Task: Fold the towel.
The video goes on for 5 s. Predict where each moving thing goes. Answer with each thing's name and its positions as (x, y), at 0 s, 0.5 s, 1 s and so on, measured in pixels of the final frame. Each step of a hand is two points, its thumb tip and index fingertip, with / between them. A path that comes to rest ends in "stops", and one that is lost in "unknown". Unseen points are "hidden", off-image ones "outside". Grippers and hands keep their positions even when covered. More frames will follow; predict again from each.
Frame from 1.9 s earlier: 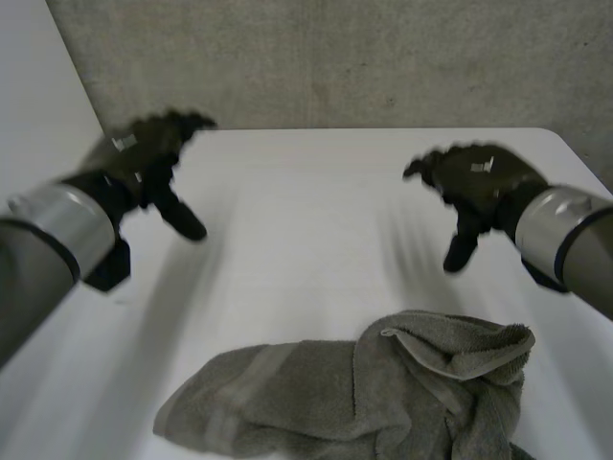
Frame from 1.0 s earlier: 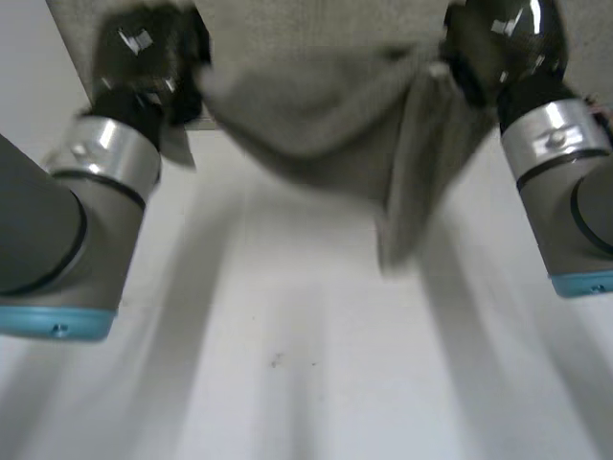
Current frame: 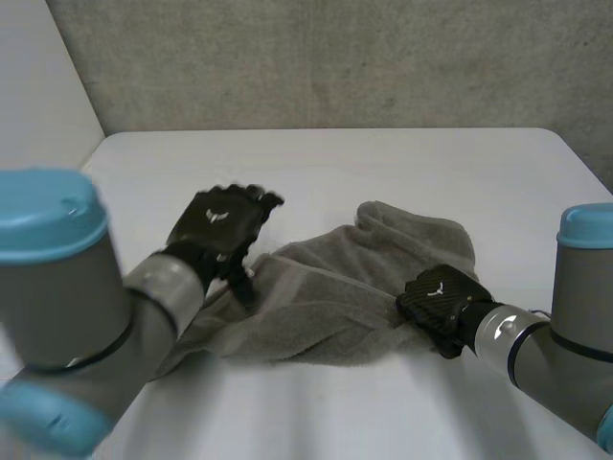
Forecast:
gray towel: (326, 292) (316, 294) (308, 296) (312, 292) (328, 284) (332, 245) (318, 216) (330, 276) (330, 276) (332, 276) (306, 174)
left hand: (251, 303)/(281, 201) (277, 290)/(305, 239) (285, 283)/(307, 252) (291, 236)/(311, 204) (309, 273)/(334, 221) (289, 207)/(304, 182) (228, 235)/(244, 206) (224, 318)/(258, 241) (233, 325)/(260, 266) (243, 307)/(262, 281) (180, 94)/(201, 62)
right hand: (445, 352)/(402, 312) (456, 321)/(417, 281) (460, 286)/(427, 248) (461, 230)/(432, 195) (467, 226)/(435, 186) (461, 212)/(430, 176) (421, 233)/(390, 206) (442, 311)/(412, 240) (461, 333)/(442, 266) (431, 322)/(415, 287) (512, 84)/(482, 55)

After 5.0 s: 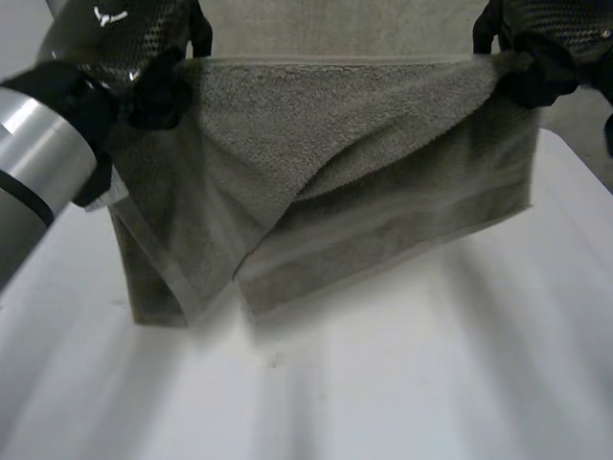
gray towel: (306, 174) (306, 235) (301, 240) (295, 244) (292, 246) (294, 239) (289, 228) (283, 182) (287, 203) (292, 240) (251, 216)
left hand: (180, 94)/(201, 62) (206, 153)/(223, 132) (218, 222)/(242, 185) (230, 290)/(261, 237) (241, 322)/(267, 272) (202, 262)/(218, 237) (167, 145)/(187, 125) (163, 56)/(178, 38) (176, 222)/(193, 203) (179, 260)/(195, 239) (148, 132)/(167, 115)
right hand: (512, 84)/(482, 55) (423, 149)/(406, 129) (416, 196)/(397, 174) (409, 244)/(388, 219) (404, 266)/(384, 240) (404, 252)/(386, 228) (418, 172)/(396, 149) (421, 81)/(403, 59) (404, 203)/(383, 187) (403, 287)/(389, 267) (393, 270)/(363, 189)

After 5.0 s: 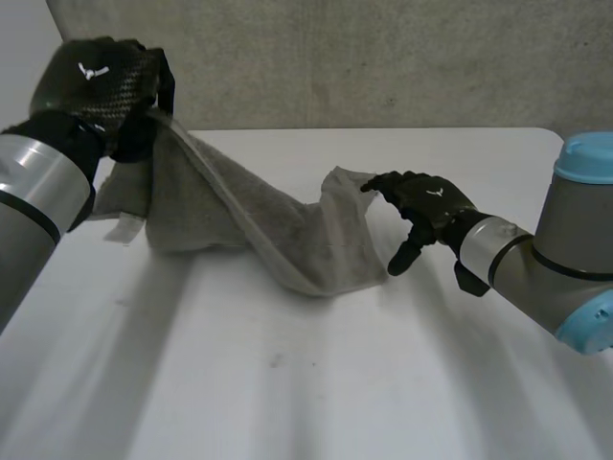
gray towel: (251, 216) (235, 228) (235, 249) (235, 251) (235, 253) (235, 256) (235, 258) (235, 259) (236, 259) (247, 220) (261, 173)
left hand: (148, 132)/(167, 115) (139, 129)/(157, 112) (142, 172)/(158, 156) (145, 176)/(161, 160) (149, 181)/(165, 165) (151, 188)/(167, 172) (152, 192)/(168, 177) (155, 197)/(171, 181) (156, 202)/(171, 186) (142, 144)/(158, 129) (124, 70)/(142, 57)
right hand: (393, 270)/(363, 189) (364, 306)/(342, 245) (360, 299)/(335, 264) (362, 290)/(341, 263) (361, 281)/(342, 260) (354, 285)/(332, 253) (348, 288)/(329, 259) (344, 277)/(329, 256) (340, 263)/(325, 250) (385, 185)/(372, 173) (443, 90)/(430, 77)

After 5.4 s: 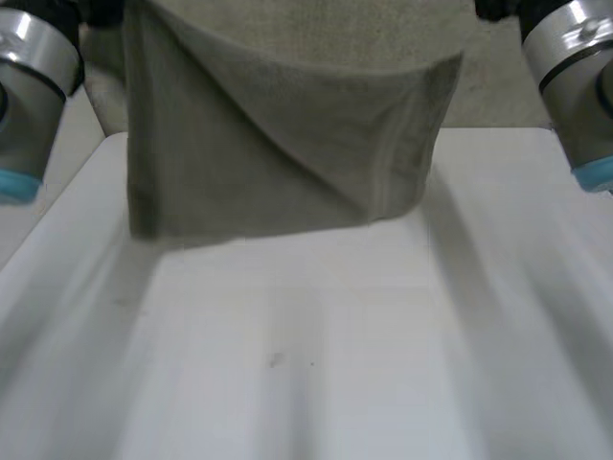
gray towel: (273, 134) (238, 197) (211, 219) (236, 186) (305, 227) (312, 154) (288, 156) (280, 201) (246, 210) (228, 211) (257, 169)
left hand: (110, 11)/(129, 0) (142, 122)/(161, 103) (130, 123)/(151, 103) (108, 100)/(130, 78) (143, 173)/(160, 153) (134, 90)/(152, 83) (153, 168)/(170, 156) (174, 227)/(190, 208) (155, 159)/(175, 139) (120, 139)/(140, 118) (108, 98)/(127, 84)
right hand: (488, 13)/(477, 0) (420, 202)/(389, 130) (351, 237)/(329, 194) (406, 111)/(388, 91) (448, 146)/(428, 131) (474, 89)/(455, 84) (449, 165)/(433, 162) (394, 272)/(370, 222) (345, 274)/(325, 209) (384, 203)/(370, 172) (456, 107)/(439, 97)

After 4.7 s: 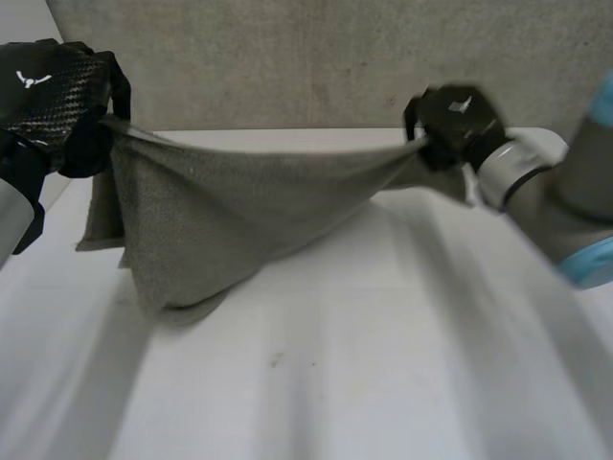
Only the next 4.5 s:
gray towel: (230, 206) (275, 144) (321, 81) (314, 166) (310, 235) (312, 239) (313, 243) (317, 254) (321, 264) (324, 273)
left hand: (102, 140)/(122, 120) (111, 70)/(130, 60) (120, 0)/(139, 0) (149, 159)/(168, 139) (170, 279)/(188, 248) (154, 280)/(171, 247) (151, 289)/(172, 248) (148, 276)/(172, 238) (146, 264)/(172, 228) (144, 254)/(172, 220)
right hand: (426, 153)/(410, 138) (477, 77)/(459, 69) (527, 0)/(508, 0) (493, 147)/(476, 140) (477, 268)/(460, 255) (488, 276)/(471, 262) (487, 277)/(470, 263) (493, 270)/(472, 253) (498, 263)/(475, 243) (503, 257)/(477, 235)

